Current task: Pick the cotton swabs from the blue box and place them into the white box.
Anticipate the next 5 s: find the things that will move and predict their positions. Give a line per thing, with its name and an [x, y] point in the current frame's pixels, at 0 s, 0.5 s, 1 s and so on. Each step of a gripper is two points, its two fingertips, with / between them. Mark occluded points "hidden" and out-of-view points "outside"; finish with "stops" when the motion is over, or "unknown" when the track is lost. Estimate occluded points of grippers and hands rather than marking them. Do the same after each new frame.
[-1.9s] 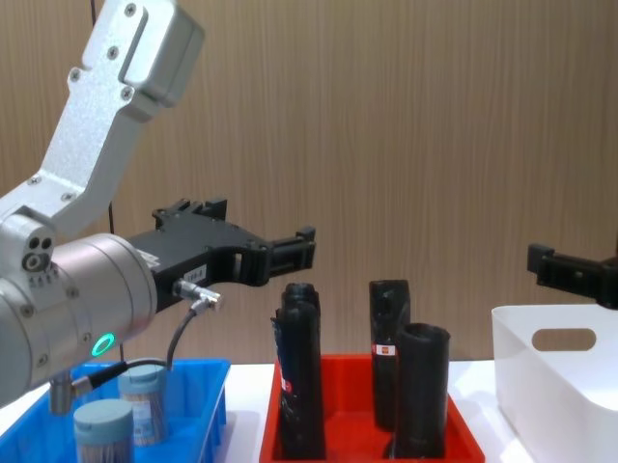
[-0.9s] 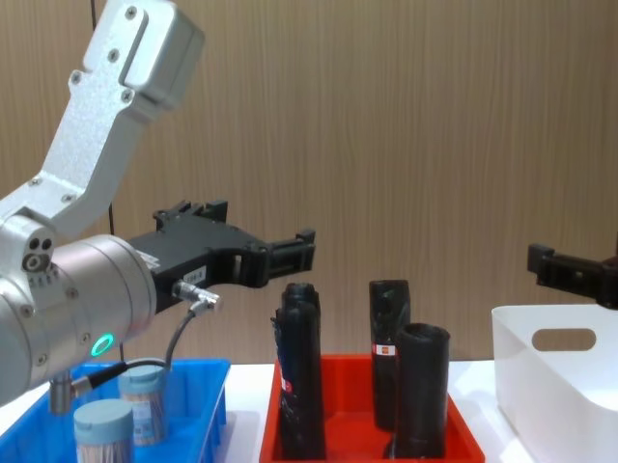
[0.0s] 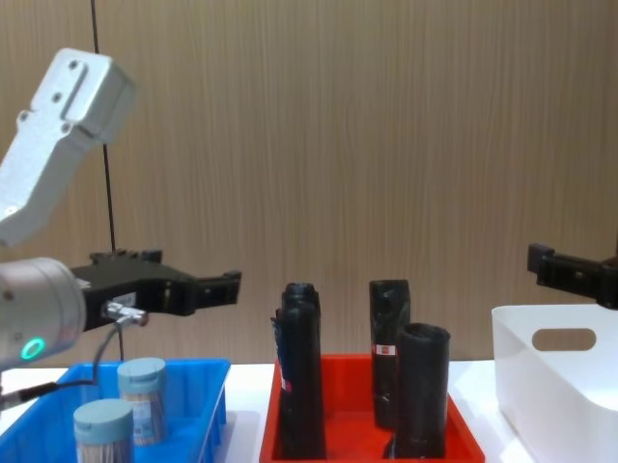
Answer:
cotton swab jar with blue lid: [104, 441] [104, 441] [104, 441] [104, 441] [104, 441] [104, 441] [105, 440] [110, 438] [123, 416] [157, 371] [202, 322]
left gripper: [234, 282]/[154, 259] [192, 299]/[114, 282] [167, 326]/[88, 315] [148, 360]/[68, 353] [137, 384]/[61, 376] [138, 403]/[67, 394] [140, 417]/[77, 409] [140, 422]/[91, 414] [149, 397]/[106, 390] [181, 351]/[137, 343] [223, 302]/[180, 292]

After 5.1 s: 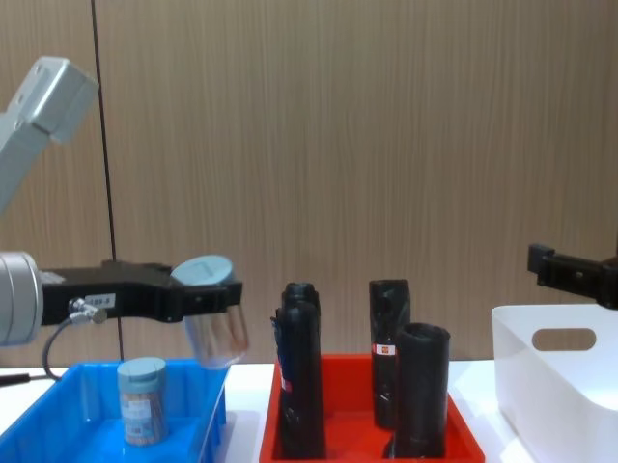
cotton swab jar with blue lid: [211, 312] [254, 312] [296, 313] [331, 314] [333, 318] [335, 322] stops
left gripper: [232, 292]/[188, 282] [268, 292]/[230, 278] [305, 292]/[272, 275] [334, 292]/[306, 273] [337, 297]/[309, 276] [339, 301]/[311, 279] stops
right gripper: [538, 258]/[616, 241] [538, 258]/[616, 241] [538, 258]/[616, 241] [533, 258]/[613, 241] [510, 261]/[589, 242] [487, 264]/[564, 243] [442, 286]/[508, 257] [380, 326]/[437, 286] [339, 356]/[390, 309] [331, 361]/[378, 314] [323, 366]/[367, 319]

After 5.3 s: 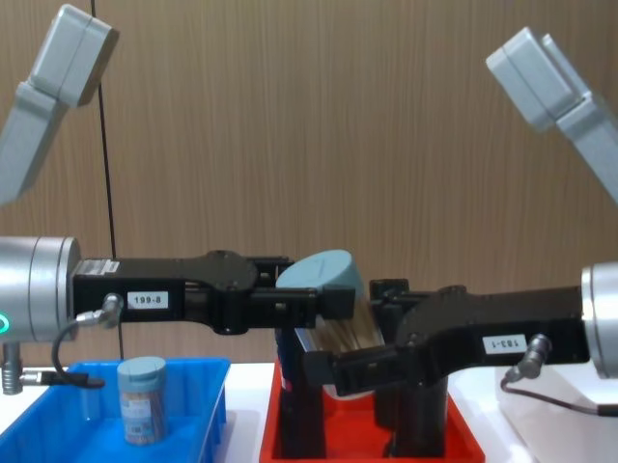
cotton swab jar with blue lid: [335, 324] [333, 324] [332, 323] [361, 316] [434, 289] [527, 249] [613, 250] hidden hidden hidden hidden
left gripper: [339, 302]/[311, 280] [340, 305]/[311, 276] [342, 308]/[311, 273] [342, 309]/[311, 272] [342, 309]/[311, 272] [342, 309]/[311, 272] [342, 309]/[311, 272] [342, 309]/[311, 272] [342, 309]/[311, 272] [349, 310]/[311, 272] [355, 305]/[304, 268]
right gripper: [318, 368]/[360, 322] [316, 364]/[354, 326] [315, 360]/[349, 330] [345, 348]/[379, 322] [417, 315]/[454, 295] [508, 273]/[548, 258] [591, 266]/[616, 255] outside [616, 340]/[616, 333] [601, 336]/[616, 325] [567, 302]/[616, 289]

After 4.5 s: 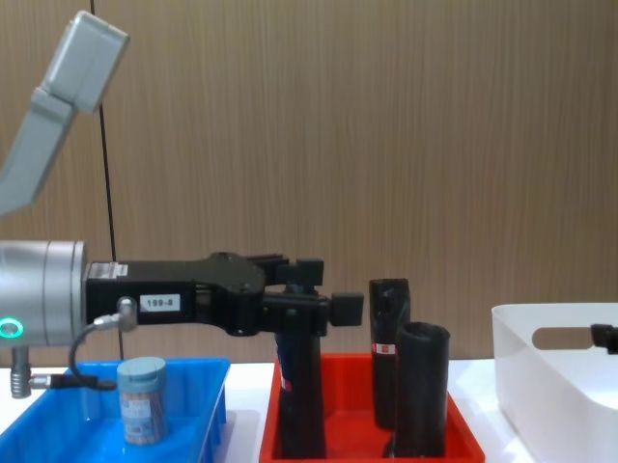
left gripper: [349, 310]/[311, 272] [355, 305]/[304, 268] [358, 299]/[296, 263] [349, 284]/[278, 250] [338, 268]/[258, 235] [319, 246]/[232, 215] [314, 243]/[227, 212] [310, 240]/[221, 209] stops
right gripper: [601, 336]/[616, 325] [567, 302]/[616, 289] [540, 274]/[616, 258] [539, 265]/[616, 248] [538, 258]/[616, 241] [538, 258]/[616, 241] [528, 266]/[610, 249] [518, 274]/[602, 257] [487, 301]/[567, 285] [450, 331]/[522, 314] [422, 346]/[490, 329]

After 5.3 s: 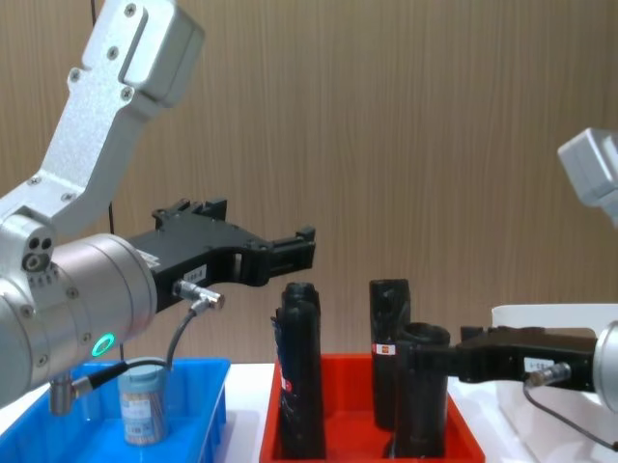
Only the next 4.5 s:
black garbage bag roll: [421, 397] [421, 393] [420, 390] [431, 334] [464, 264] [550, 237] [610, 260] [616, 313] [616, 337] [616, 351]
right gripper: [406, 355]/[470, 338] [404, 355]/[454, 338] [402, 354]/[439, 339] [418, 291]/[453, 279] [458, 214]/[493, 204] [541, 190]/[576, 181] [603, 214]/[616, 206] [613, 265]/[616, 258] [597, 281]/[616, 272] [588, 290]/[616, 281]

